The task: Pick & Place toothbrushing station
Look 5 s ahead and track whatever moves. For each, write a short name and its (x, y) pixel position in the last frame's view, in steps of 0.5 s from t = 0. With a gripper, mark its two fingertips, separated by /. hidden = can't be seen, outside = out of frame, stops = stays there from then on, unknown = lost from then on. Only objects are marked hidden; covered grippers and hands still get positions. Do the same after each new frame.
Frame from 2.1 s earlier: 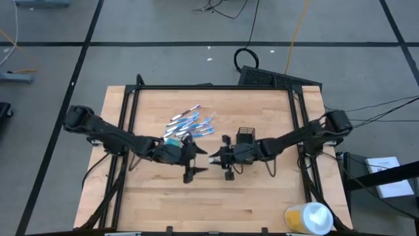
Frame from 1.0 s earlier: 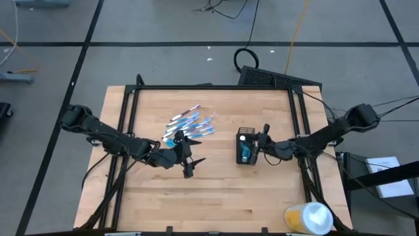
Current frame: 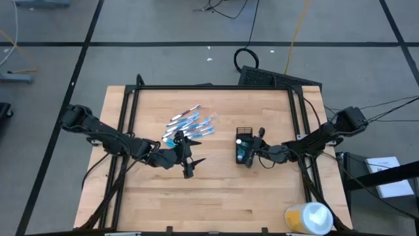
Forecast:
teal toothpaste tube with white cap: (241, 146) (243, 147) (246, 148) stops
robot's left gripper: (202, 143)/(206, 158) (202, 143)/(206, 158) (202, 143)/(206, 158) (202, 143)/(206, 158) (202, 143)/(206, 158) (202, 144)/(206, 157) (186, 143)/(194, 151) (159, 137)/(171, 143) (165, 142)/(176, 146) (176, 142)/(184, 149) (180, 140)/(189, 147)
robot's right gripper: (236, 143)/(238, 140) (243, 143)/(245, 140) (246, 146)/(248, 143) (246, 147)/(249, 142) (245, 147)/(247, 142) (247, 145)/(249, 139) (255, 143)/(259, 130) stops

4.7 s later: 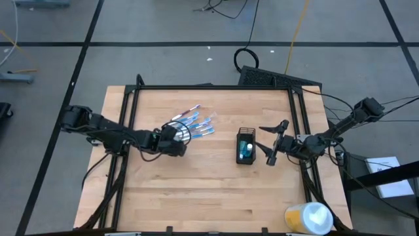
teal toothpaste tube with white cap: hidden hidden hidden hidden hidden hidden hidden hidden (171, 155) (174, 154) (180, 153)
robot's left gripper: (174, 135)/(184, 141) (182, 149)/(190, 155) (181, 156)/(189, 161) (167, 154)/(178, 156) (166, 153)/(178, 155) (158, 163)/(171, 163) (162, 164)/(173, 164) (164, 163)/(170, 163) (165, 159)/(173, 161) (167, 156)/(174, 158) (182, 155)/(185, 157)

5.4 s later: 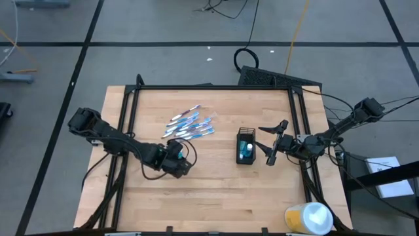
teal toothpaste tube with white cap: (180, 155) (181, 157) (181, 157) (182, 156) (188, 153) (202, 148) (213, 147) stops
robot's left gripper: (178, 154)/(185, 159) (172, 157)/(181, 161) (174, 158)/(182, 162) (174, 159)/(180, 162) (178, 152)/(183, 155) (200, 147)/(203, 152) (211, 143)/(213, 150) (215, 147)/(216, 155) stops
robot's right gripper: (254, 140)/(258, 129) (254, 141)/(258, 129) (254, 141)/(258, 129) (254, 141)/(258, 129) (254, 141)/(258, 129) (248, 143)/(251, 131) (232, 152)/(233, 139) (225, 152)/(225, 139) (223, 151)/(223, 138) (222, 151)/(221, 140) (221, 149)/(220, 141)

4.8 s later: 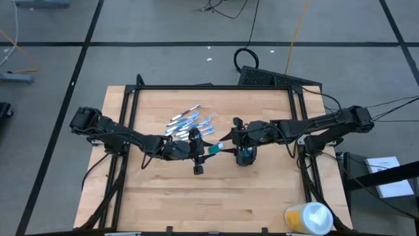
teal toothpaste tube with white cap: (216, 148) (216, 148) (216, 148) (216, 148) (230, 141) (246, 136) (247, 141) (247, 144) stops
robot's right gripper: (221, 150)/(220, 141) (222, 149)/(221, 142) (222, 149)/(221, 142) (222, 147)/(222, 143) (235, 138)/(235, 134) (251, 134)/(252, 131) (251, 138)/(252, 134) (253, 140)/(253, 137) (252, 145)/(252, 141) stops

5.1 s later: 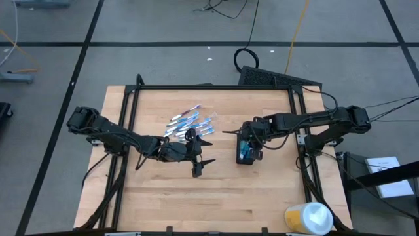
robot's left gripper: (213, 145)/(216, 159) (213, 145)/(216, 159) (213, 145)/(216, 159) (213, 145)/(216, 159) (213, 145)/(216, 159) (212, 144)/(214, 158) (187, 118)/(195, 126) (176, 109)/(184, 117) (173, 112)/(180, 119) (173, 119)/(177, 122) (176, 116)/(176, 117)
robot's right gripper: (249, 144)/(250, 140) (250, 146)/(250, 142) (251, 146)/(252, 142) (251, 147)/(252, 142) (249, 146)/(250, 140) (247, 141)/(248, 136) (241, 150)/(240, 143) (245, 154)/(243, 138) (247, 133)/(249, 119) stops

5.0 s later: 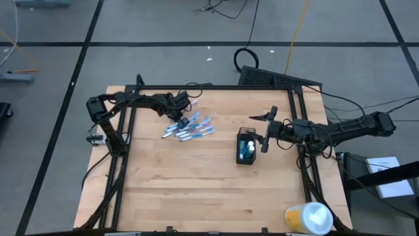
purple and white toothbrush: (185, 109) (200, 99) (215, 115) (221, 121) (221, 120) (222, 118) (229, 116) (250, 117) (253, 126) (251, 131) (249, 133)
robot's left gripper: (176, 116)/(176, 117) (194, 105)/(194, 105) (217, 123)/(217, 123) (218, 125)/(218, 125) (218, 124)/(218, 124) (218, 124)/(218, 124) (218, 122)/(219, 127) (216, 121)/(218, 131) stops
robot's right gripper: (246, 130)/(249, 118) (247, 124)/(252, 113) (233, 124)/(236, 113) (226, 119)/(228, 110) (225, 116)/(226, 111) (226, 111)/(226, 111) (233, 107)/(233, 107) (258, 110)/(258, 110) (254, 118)/(254, 118) (250, 122)/(250, 122) (250, 124)/(250, 124)

